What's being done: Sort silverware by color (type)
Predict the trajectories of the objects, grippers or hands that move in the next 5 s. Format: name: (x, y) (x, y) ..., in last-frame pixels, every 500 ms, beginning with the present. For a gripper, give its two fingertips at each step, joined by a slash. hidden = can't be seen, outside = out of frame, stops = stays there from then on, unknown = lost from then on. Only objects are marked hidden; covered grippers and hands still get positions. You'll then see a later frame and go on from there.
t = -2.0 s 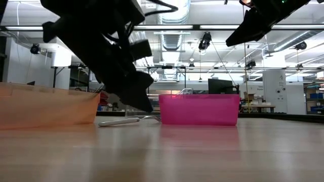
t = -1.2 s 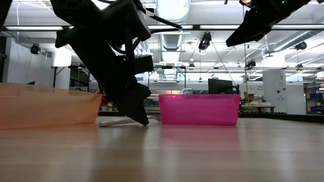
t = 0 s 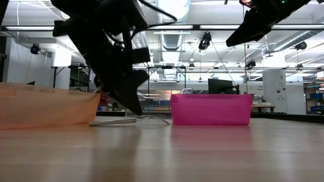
fork with grey handle: (130, 121) (130, 121) (130, 121) (130, 121) (131, 121) (134, 100) (137, 51) (147, 22) (152, 24) (155, 25) (158, 24)
robot's left gripper: (139, 114)/(139, 114) (148, 99)/(148, 99) (148, 107)/(152, 110) (145, 118)/(150, 123) (147, 123)/(149, 124) (145, 115)/(145, 115) (151, 58)/(151, 58) (158, 15)/(158, 15) (159, 16)/(159, 16) (164, 15)/(164, 15) (169, 13)/(169, 13)
robot's right gripper: (227, 43)/(227, 46) (227, 43)/(227, 46) (227, 44)/(227, 46) (227, 44)/(227, 46) (227, 44)/(227, 46) (227, 44)/(227, 46) (223, 38)/(223, 41) (197, 9)/(198, 16) (178, 6)/(183, 14) (167, 1)/(174, 12) outside/(173, 7)

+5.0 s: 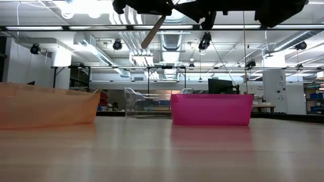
fork with grey handle: (158, 24) (159, 22) (160, 20) (165, 23) (180, 32) (195, 40) (201, 42) (203, 41) (204, 40) (195, 35) (185, 25)
robot's left gripper: (169, 13)/(169, 13) (169, 12)/(169, 12) (169, 12)/(169, 12) (167, 12)/(174, 11) outside (189, 18)/(193, 10) (194, 28)/(198, 18) (206, 26)/(210, 21) (206, 24)/(206, 24) (201, 29)/(201, 29) (182, 6)/(182, 6)
robot's right gripper: outside/(173, 7) outside/(172, 6) (169, 3)/(169, 3) (171, 6)/(172, 6) (194, 24)/(194, 24) (198, 21)/(198, 21) (192, 18)/(192, 18) (192, 18)/(192, 18) (190, 12)/(189, 13) outside outside/(212, 1)

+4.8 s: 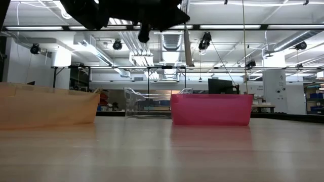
fork with grey handle: (187, 32) (181, 14) (185, 15) (188, 16) (192, 16) (197, 39) (200, 66) (204, 88) hidden hidden hidden
robot's left gripper: (188, 20)/(188, 20) outside outside outside (187, 3)/(188, 1) (167, 10)/(174, 3) (133, 10)/(139, 6) (119, 12)/(125, 8) stops
robot's right gripper: outside (197, 6)/(202, 8) (179, 15)/(187, 17) (177, 15)/(180, 15) (183, 14)/(184, 15) (190, 36)/(190, 37) (193, 68)/(193, 68) (205, 95)/(204, 95) (206, 108)/(205, 108) (205, 112)/(203, 113) (204, 102)/(202, 102)

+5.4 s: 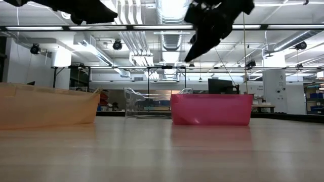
robot's left gripper: (115, 19)/(118, 15) (109, 25)/(110, 21) (103, 15)/(103, 12) outside outside outside outside outside outside outside (92, 15)/(87, 11)
robot's right gripper: (187, 62)/(186, 63) (209, 56)/(209, 57) (213, 70)/(213, 71) (221, 87)/(221, 87) (218, 99)/(215, 99) (223, 115)/(218, 114) (219, 116)/(216, 115) (217, 111)/(216, 111) (218, 111)/(218, 111) (206, 94)/(206, 94) (203, 53)/(203, 53)

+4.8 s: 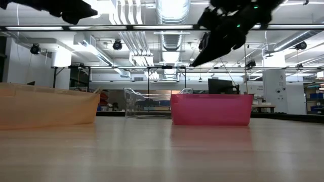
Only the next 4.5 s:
robot's left gripper: (98, 13)/(93, 8) (82, 11)/(76, 6) (79, 14)/(76, 9) (82, 27)/(80, 25) (86, 57)/(86, 56) (87, 64)/(87, 64) (87, 67)/(87, 66) stops
robot's right gripper: (193, 66)/(193, 66) (224, 38)/(224, 38) (255, 36)/(254, 36) (262, 52)/(262, 52) (261, 59)/(261, 59) stops

